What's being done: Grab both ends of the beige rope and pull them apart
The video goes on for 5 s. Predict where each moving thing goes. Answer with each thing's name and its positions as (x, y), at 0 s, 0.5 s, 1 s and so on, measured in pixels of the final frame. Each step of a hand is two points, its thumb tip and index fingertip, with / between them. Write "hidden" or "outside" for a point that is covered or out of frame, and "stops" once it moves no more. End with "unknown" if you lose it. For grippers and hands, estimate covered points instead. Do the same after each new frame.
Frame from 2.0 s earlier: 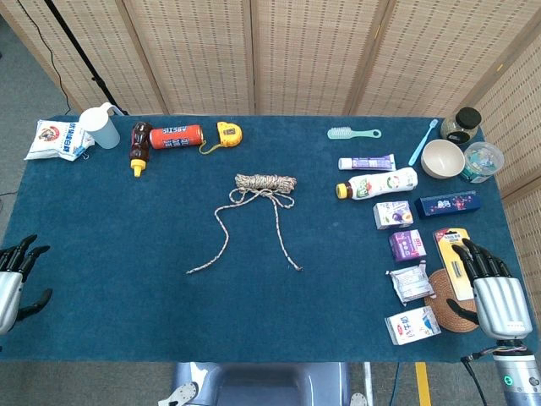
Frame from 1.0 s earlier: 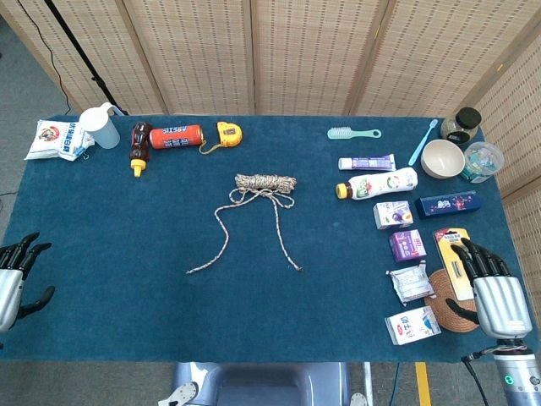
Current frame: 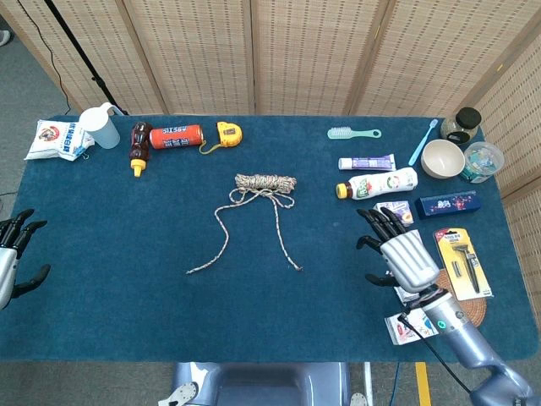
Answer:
right robot hand: (367, 277)/(358, 246) (330, 264)/(323, 242) (309, 253)/(300, 240) (297, 258)/(288, 247) (290, 262)/(281, 252) (289, 262)/(282, 253) (292, 263)/(285, 254) (297, 262)/(291, 254) stops

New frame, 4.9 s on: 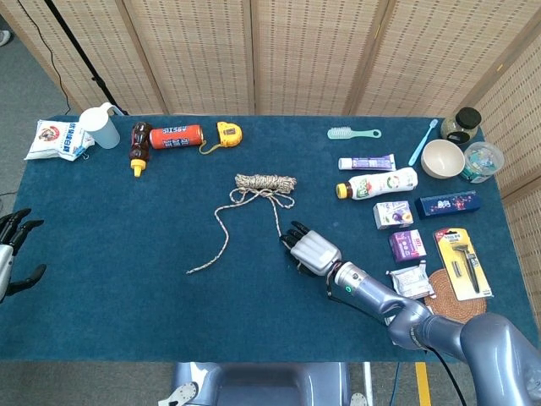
left robot hand: (44, 266)/(43, 222) (58, 265)/(62, 223) (101, 268)/(118, 238) (140, 264)/(155, 247) (171, 260)/(186, 247) (198, 261)/(210, 255) (212, 261)/(221, 256) (215, 261)/(224, 257) (215, 261)/(221, 258) (219, 260)/(227, 257) (221, 260)/(229, 257)
right robot hand: (298, 265)/(292, 255) (299, 263)/(293, 254) (299, 262)/(293, 254) (300, 262)/(293, 253) (301, 260)/(295, 252) (303, 260)/(297, 251) (304, 259)/(299, 250) (305, 259)/(300, 250) (307, 259)/(301, 250) (309, 258)/(303, 250) (310, 257)/(305, 249)

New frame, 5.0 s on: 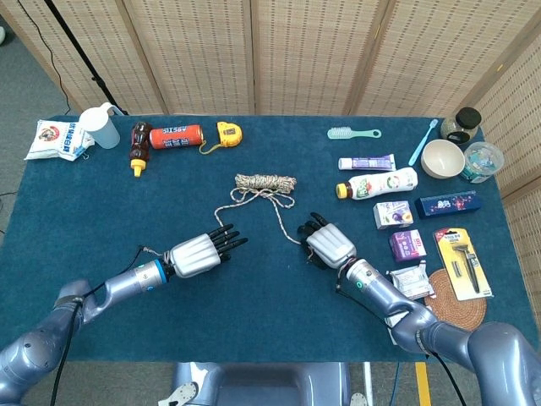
beige rope: (260, 202) (260, 202) (260, 202) (260, 202) (257, 201) (252, 200) (242, 202) (235, 202) (237, 206) (242, 211) (242, 211)
left robot hand: (221, 260)/(229, 257) (222, 260)/(229, 259) (222, 261)/(229, 259) (218, 257)/(226, 255) (199, 248)/(206, 244) (161, 240)/(166, 233) (103, 239)/(106, 230) (65, 240)/(68, 231) (55, 256)/(58, 224) (52, 281)/(51, 225) (42, 294)/(35, 239)
right robot hand: (310, 257)/(305, 249) (312, 258)/(307, 249) (313, 258)/(308, 250) (313, 258)/(308, 250) (314, 256)/(308, 247) (324, 249)/(318, 239) (359, 241)/(356, 230) (389, 240)/(386, 228) (405, 251)/(401, 217) (424, 266)/(420, 216) (443, 272)/(442, 231)

